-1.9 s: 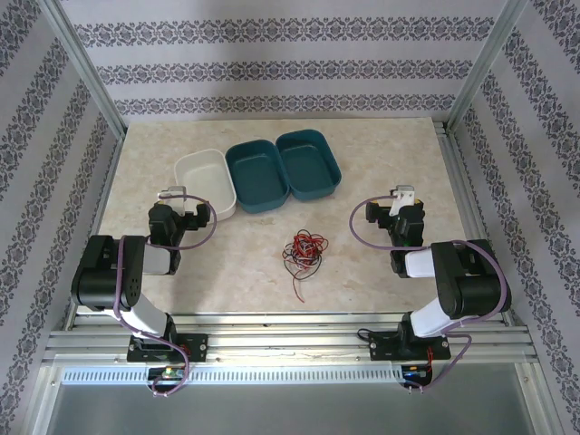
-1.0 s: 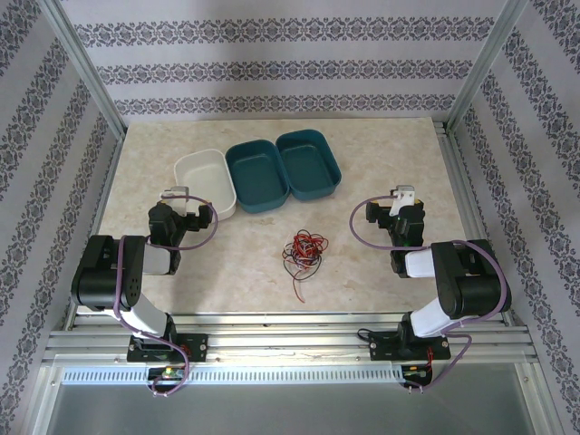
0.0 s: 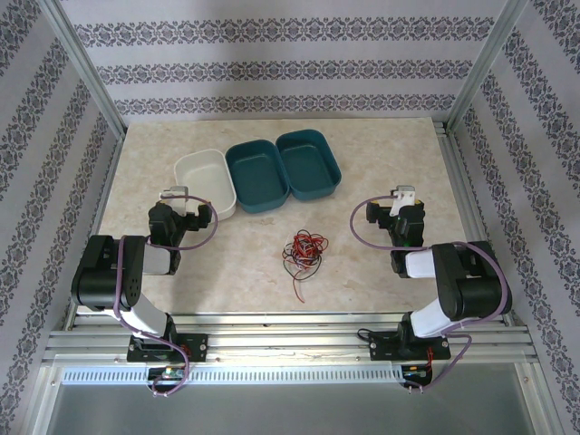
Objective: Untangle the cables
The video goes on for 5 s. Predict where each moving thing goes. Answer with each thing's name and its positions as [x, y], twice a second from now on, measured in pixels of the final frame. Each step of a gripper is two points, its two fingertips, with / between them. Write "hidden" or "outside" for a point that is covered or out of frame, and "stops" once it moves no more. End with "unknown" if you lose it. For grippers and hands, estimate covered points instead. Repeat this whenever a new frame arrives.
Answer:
robot's left gripper: [174, 200]/[204, 201] [152, 198]/[185, 194] [157, 199]/[191, 195] [226, 216]/[257, 220] [264, 237]/[291, 244] [273, 241]/[298, 247] [280, 223]/[304, 233] [280, 229]/[300, 238] [279, 239]/[294, 244] [278, 243]/[291, 247] [283, 245]/[291, 247]
robot's right gripper: [376, 199]/[407, 200] [394, 184]/[428, 190] [379, 196]/[413, 201] [353, 216]/[384, 218] [329, 237]/[350, 235] [315, 241]/[333, 237] [314, 239]/[329, 237] [316, 236]/[329, 234] [307, 242]/[323, 238] [307, 234]/[316, 231] [315, 206]/[315, 206]

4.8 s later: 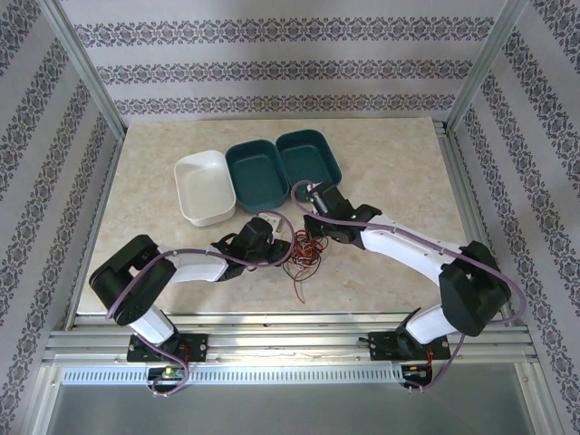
tangled cable bundle: [304, 254] [304, 254] [304, 254] [304, 252] [307, 245] [313, 239] stops
red cable: [307, 245] [307, 245] [307, 245] [308, 242] [313, 224] [320, 200] [321, 171] [319, 147] [317, 140] [311, 145] [303, 158]
red cable: [311, 247] [311, 247] [311, 247] [311, 246] [314, 240] [319, 234] stops
red cable: [305, 250] [305, 250] [305, 250] [305, 249] [309, 242] [314, 237] stops
robot's left gripper: [281, 245]/[289, 247] [288, 241]/[293, 242] [289, 238]/[292, 238] [289, 238]/[292, 239] [297, 226]/[300, 227] [299, 225]/[303, 225] [297, 228]/[301, 229] [294, 230]/[301, 231] [286, 224]/[299, 227] [276, 225]/[290, 227] [264, 222]/[280, 223]
robot's right gripper: [312, 221]/[312, 221] [313, 211]/[323, 209] [314, 234]/[328, 229] [312, 230]/[315, 229] [327, 204]/[327, 204] [331, 186]/[331, 186] [338, 166]/[338, 166] [343, 141]/[344, 141] [337, 127]/[338, 127] [328, 135]/[328, 135] [320, 155]/[320, 155]

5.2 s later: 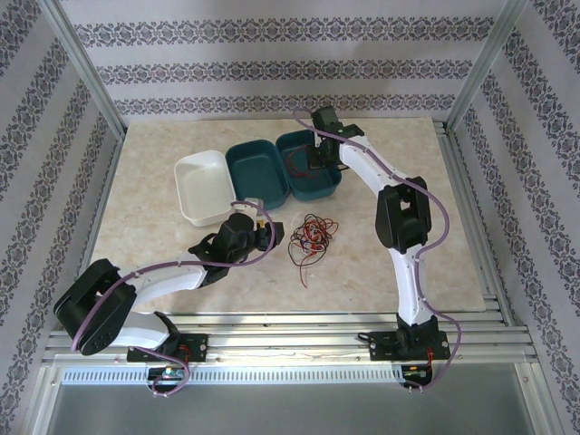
robot's left gripper: [262, 222]/[279, 224] [262, 223]/[279, 225] [262, 224]/[280, 226] [261, 225]/[278, 227] [260, 225]/[278, 226] [258, 227]/[277, 228] [257, 227]/[278, 228] [254, 226]/[282, 228] [263, 217]/[292, 219] [281, 220]/[304, 223] [287, 225]/[308, 227]
robot's right gripper: [318, 162]/[319, 162] [320, 171]/[326, 170] [323, 162]/[334, 162] [319, 169]/[329, 168] [318, 176]/[325, 175] [313, 182]/[318, 181] [311, 179]/[314, 179] [313, 173]/[319, 172] [345, 205]/[355, 205] [344, 225]/[354, 229] [333, 225]/[340, 229]

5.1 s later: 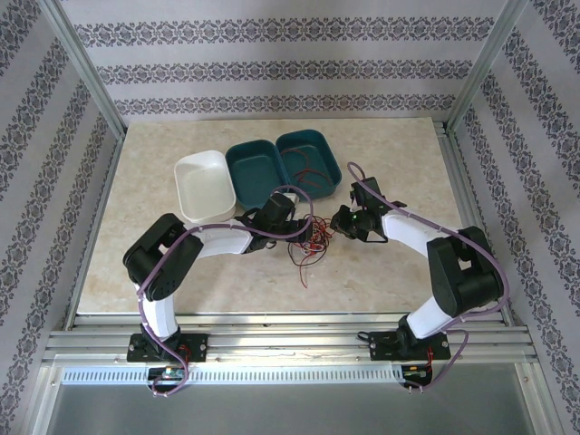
tangled cable bundle: [313, 239] [313, 239] [313, 238] [314, 237] [317, 236] [321, 236] [326, 237] [332, 240] stops
red cable: [319, 234] [325, 231] [331, 228] [339, 224] [351, 217] [362, 209] [369, 200] [376, 189] [380, 178] [366, 158] [335, 139]
red cable: [314, 237] [314, 237] [314, 236] [314, 235] [316, 234] [319, 234] [326, 236] [333, 239] stops
robot's left gripper: [287, 226]/[307, 228] [293, 230]/[303, 231] [288, 231]/[298, 232] [287, 232]/[294, 233] [284, 233]/[289, 234] [283, 234]/[288, 234] [283, 234]/[288, 234] [281, 236]/[286, 236] [280, 237]/[285, 237] [278, 241]/[283, 241] [278, 242]/[284, 242]
robot's right gripper: [332, 226]/[337, 229] [336, 224]/[336, 225] [349, 216]/[349, 216] [372, 207]/[373, 207] [387, 195]/[387, 196] [395, 192]/[396, 192] [400, 179]/[401, 179] [407, 165]/[408, 166] [416, 147]/[417, 147] [390, 133]/[391, 133] [354, 109]/[355, 109]

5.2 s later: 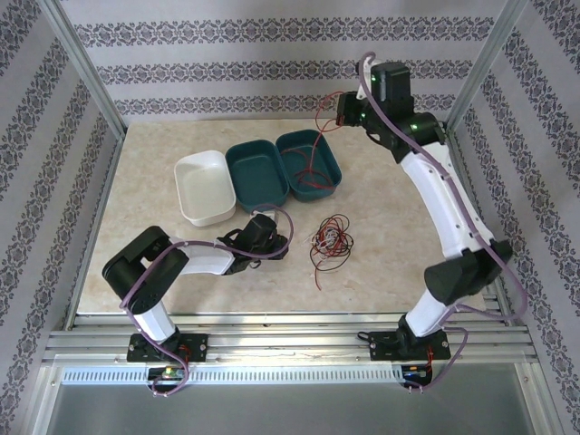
red cable: [323, 131] [310, 136] [310, 145] [310, 154] [308, 161] [306, 164] [305, 163] [304, 162] stops
robot's right gripper: [342, 102]/[343, 102] [324, 101]/[325, 101] [319, 114]/[320, 114] [317, 129]/[317, 129] [317, 153]/[317, 153] [317, 164]/[318, 164] [304, 167]/[305, 167] [313, 158]/[315, 159] [319, 160]/[331, 161] [322, 152]/[333, 153] [336, 179]/[364, 182]

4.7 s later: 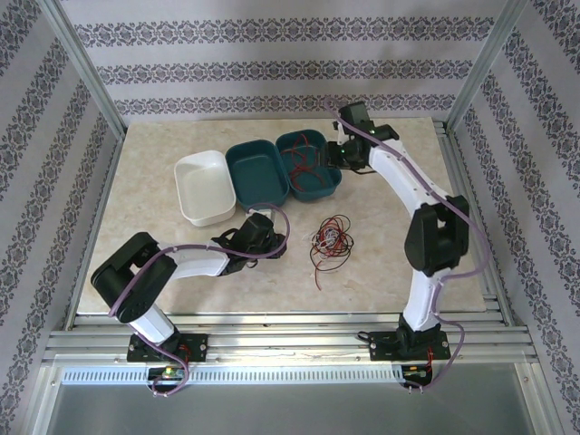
red cable: [333, 241] [333, 241] [333, 241] [333, 241] [333, 241] [332, 239] [328, 231] [331, 221] [341, 208] [349, 193] [355, 174]
robot's left gripper: [274, 242]/[282, 242] [279, 235]/[292, 236] [298, 225]/[311, 229] [297, 229]/[309, 232] [297, 235]/[308, 237] stops
robot's right gripper: [326, 161]/[341, 162] [347, 192]/[372, 196] [346, 210]/[358, 212] [327, 223]/[334, 224] [323, 228]/[330, 229] [322, 225]/[323, 225] [322, 210]/[323, 210] [332, 204]/[333, 204] [344, 188]/[345, 188] [353, 177]/[354, 177] [360, 158]/[361, 158]

